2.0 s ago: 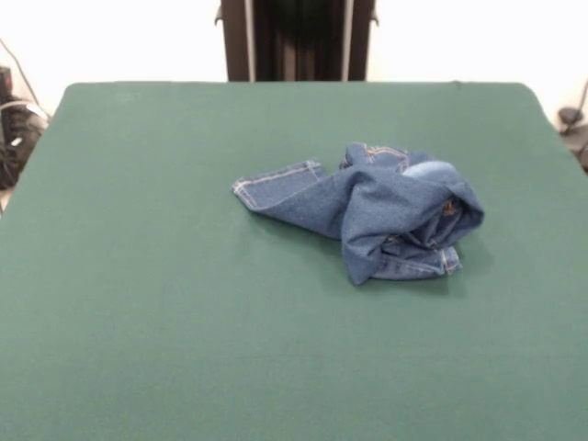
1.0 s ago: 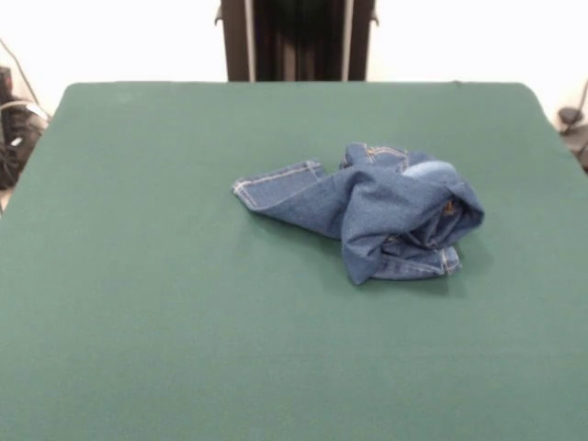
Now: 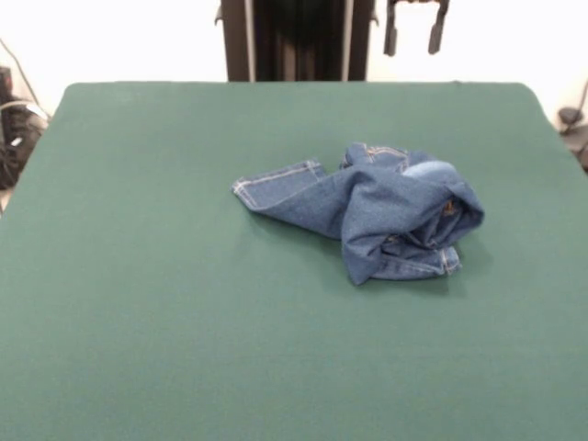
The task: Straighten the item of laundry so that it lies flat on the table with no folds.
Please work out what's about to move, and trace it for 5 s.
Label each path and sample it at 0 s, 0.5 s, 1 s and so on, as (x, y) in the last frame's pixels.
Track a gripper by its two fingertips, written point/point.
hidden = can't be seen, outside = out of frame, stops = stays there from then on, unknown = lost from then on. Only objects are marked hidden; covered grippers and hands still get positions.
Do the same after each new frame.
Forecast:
gripper: (451, 171)/(419, 171) (448, 183)/(418, 183) (449, 193)/(419, 193) (453, 213)/(423, 214) (452, 235)/(421, 234) (448, 244)/(415, 243) (442, 253)/(409, 251) (442, 260)/(408, 257) (436, 277)/(403, 274) (434, 285)/(401, 282) (421, 286)/(416, 285)

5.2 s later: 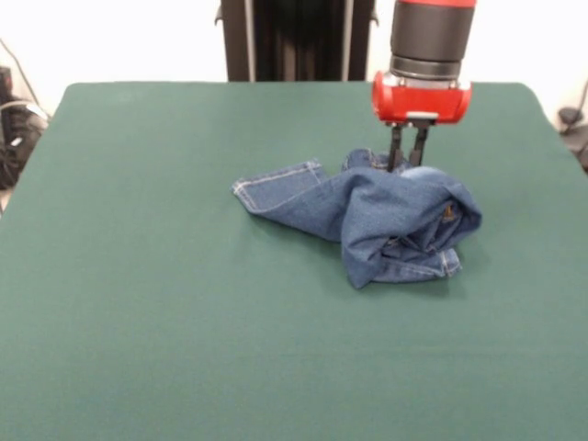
blue jeans: (378, 212) (378, 212) (379, 209) (384, 196) (389, 175) (394, 155) (403, 131) (404, 100) (404, 69) (396, 62) (363, 82)
gripper: (420, 286)/(417, 285) (420, 286)/(417, 285) (422, 282)/(419, 282) (427, 258)/(424, 257) (421, 225)/(421, 225) (428, 201)/(428, 201) (438, 173)/(438, 173) (442, 138)/(441, 138) (445, 100)/(445, 100) (434, 80)/(434, 80) (404, 65)/(404, 65)

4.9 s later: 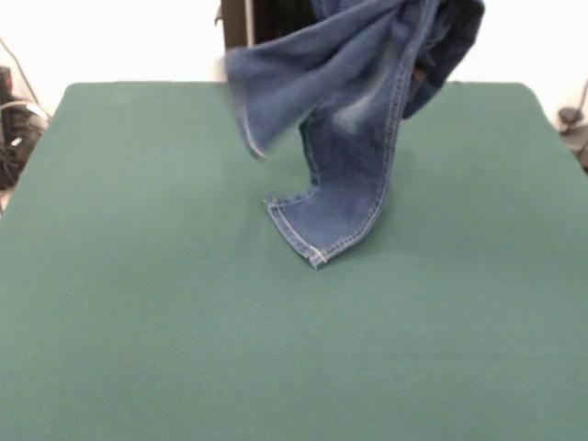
blue jeans: (363, 81) (363, 82) (362, 82) (360, 83) (362, 96) (382, 116) (393, 132) (398, 145) (400, 152) (404, 149) (402, 154)
gripper: (407, 67)/(407, 67) (397, 67)/(397, 67) (387, 70)/(387, 70) (387, 72)/(387, 72) (392, 90)/(392, 90) (417, 125)/(417, 125) (425, 145)/(425, 145) (439, 171)/(439, 171) (444, 170)/(444, 170) (459, 161)/(459, 161) (452, 174)/(452, 174)

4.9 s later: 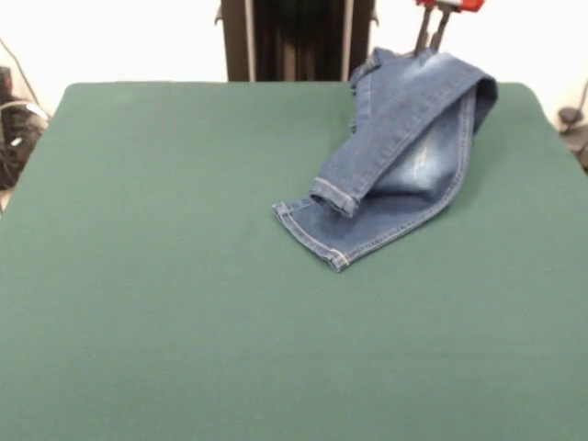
blue jeans: (404, 152) (395, 161) (384, 162) stops
gripper: (455, 168)/(455, 168) (434, 192)/(434, 192) (412, 192)/(409, 191) (425, 191)/(398, 185) (427, 183)/(400, 177) (426, 155)/(398, 148) (423, 141)/(394, 135) (421, 152)/(390, 145) (421, 155)/(389, 147) (421, 155)/(387, 147) (410, 155)/(374, 147)

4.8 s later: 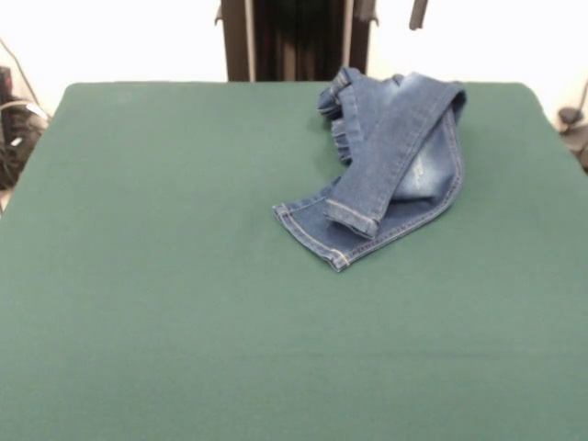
blue jeans: (387, 160) (387, 160) (387, 160) (387, 160) (387, 160) (387, 161) (387, 163) (386, 160) (387, 152) (388, 138) (389, 125)
gripper: (415, 155)/(380, 147) (402, 157)/(366, 148) (389, 174)/(353, 164) (408, 210)/(374, 202) (425, 223)/(393, 216) (435, 234)/(406, 229) (420, 243)/(420, 243) (421, 238)/(421, 238) (428, 207)/(428, 207) (431, 185)/(431, 185) (437, 174)/(437, 174)

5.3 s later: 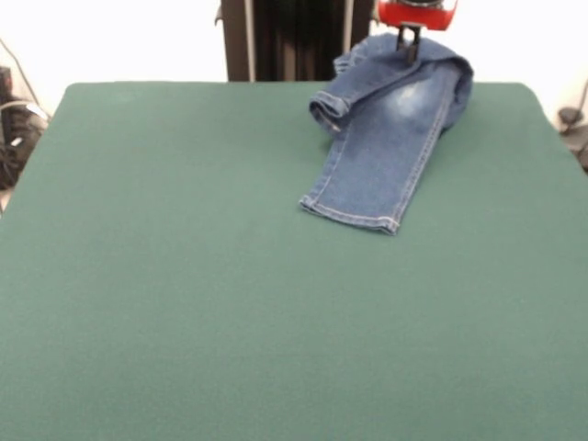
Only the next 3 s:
blue jeans: (390, 119) (392, 114) (397, 103) (406, 84) (421, 54) (392, 49) (360, 53)
gripper: (442, 167)/(442, 167) (448, 156)/(448, 156) (454, 148)/(454, 148) (476, 127)/(476, 127) (517, 109)/(517, 109) (455, 110)/(455, 110) (367, 73)/(367, 73)

